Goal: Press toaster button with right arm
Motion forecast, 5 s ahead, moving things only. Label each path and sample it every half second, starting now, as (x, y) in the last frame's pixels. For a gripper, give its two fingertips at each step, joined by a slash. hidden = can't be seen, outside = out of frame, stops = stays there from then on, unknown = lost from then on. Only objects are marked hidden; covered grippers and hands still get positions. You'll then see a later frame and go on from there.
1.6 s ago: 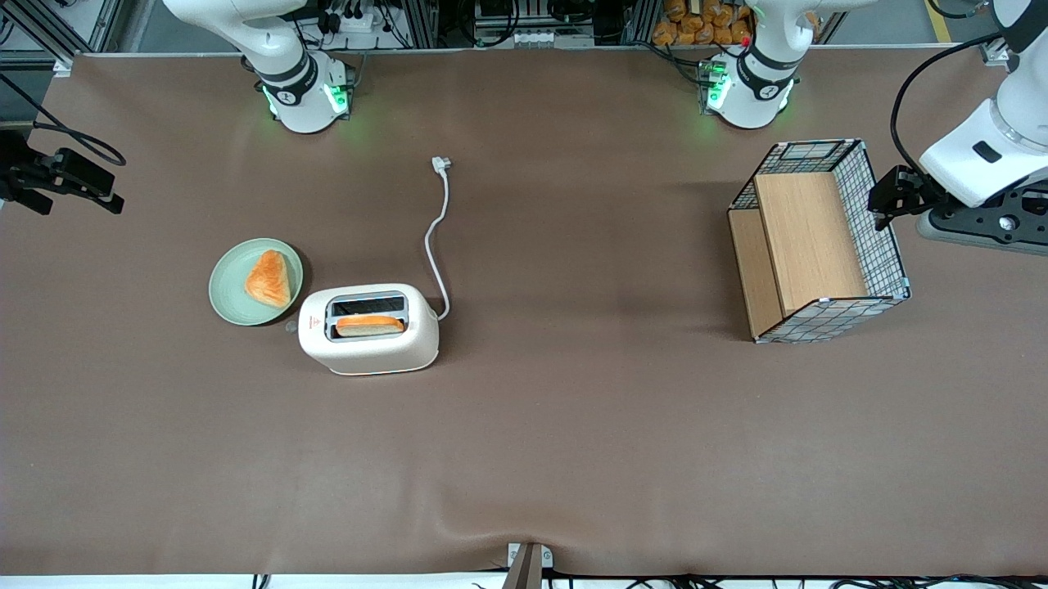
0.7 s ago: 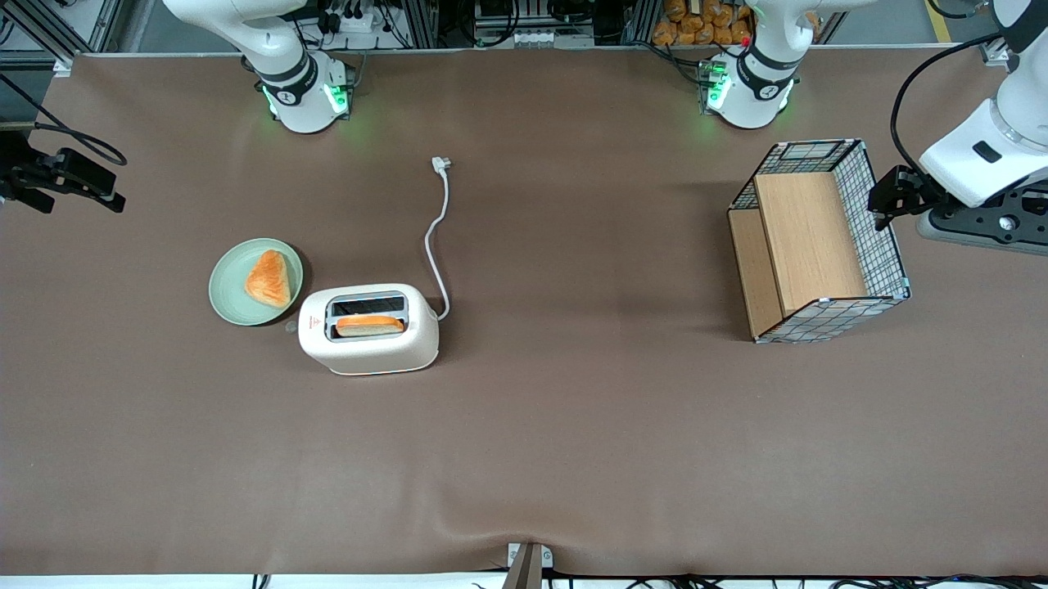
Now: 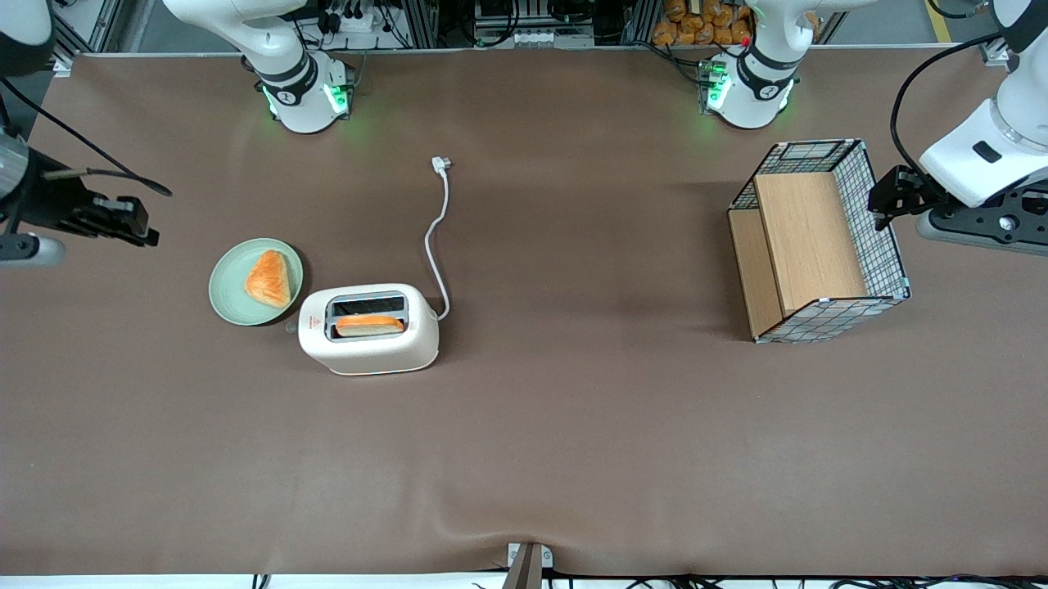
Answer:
gripper: (143, 240)/(158, 239) (186, 263)/(186, 263) (225, 281)/(225, 281) (249, 300)/(249, 300) (270, 312)/(271, 312) (280, 319)/(280, 319) (286, 325)/(287, 325) (291, 325)/(291, 325) (295, 325)/(295, 325) (300, 327)/(300, 327) (304, 328)/(304, 328)

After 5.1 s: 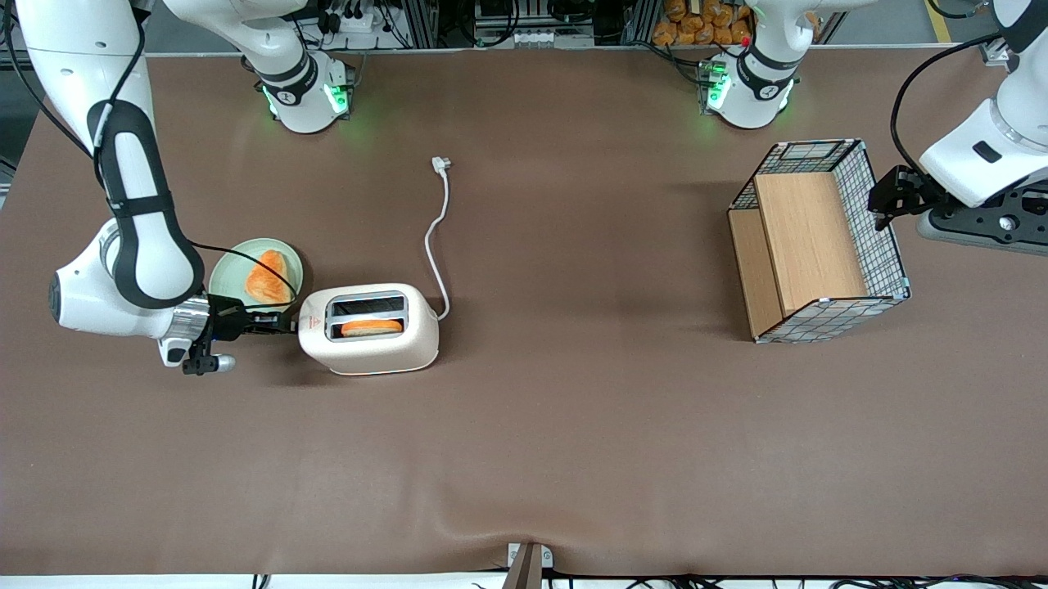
gripper: (305, 329)/(305, 328) (307, 329)/(307, 329) (307, 330)/(307, 330) (306, 330)/(306, 330) (307, 330)/(307, 330) (280, 324)/(286, 323) (188, 308)/(221, 304) (80, 251)/(139, 245) (37, 208)/(105, 206) (33, 194)/(101, 193) (30, 197)/(99, 196)

